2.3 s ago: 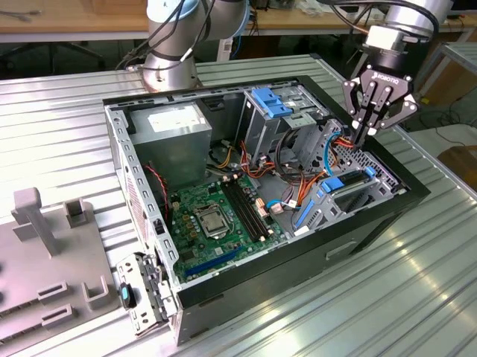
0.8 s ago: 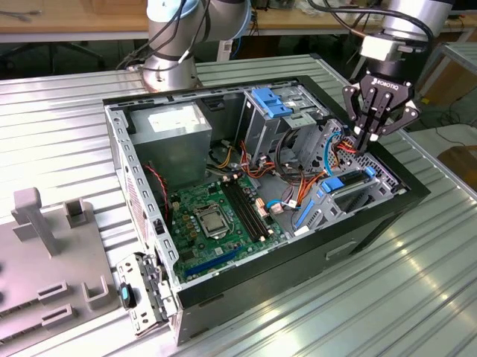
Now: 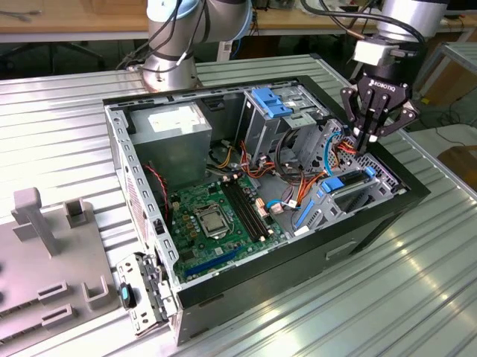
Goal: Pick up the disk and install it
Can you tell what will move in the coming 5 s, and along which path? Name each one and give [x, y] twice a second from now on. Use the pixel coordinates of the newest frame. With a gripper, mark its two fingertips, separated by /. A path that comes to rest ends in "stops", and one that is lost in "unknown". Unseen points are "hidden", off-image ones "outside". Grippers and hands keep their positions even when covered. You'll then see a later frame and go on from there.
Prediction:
black SATA power connector: [359, 153] [358, 155] [357, 156] [355, 158] [354, 160] [356, 162] [357, 164] stops
gripper: [360, 149]/[364, 151] [361, 151]/[364, 153] [358, 153]/[362, 154] [356, 154]/[359, 156] [357, 156]/[360, 158] [361, 161]/[364, 163] [356, 158]/[359, 160] [360, 161]/[363, 164] stops

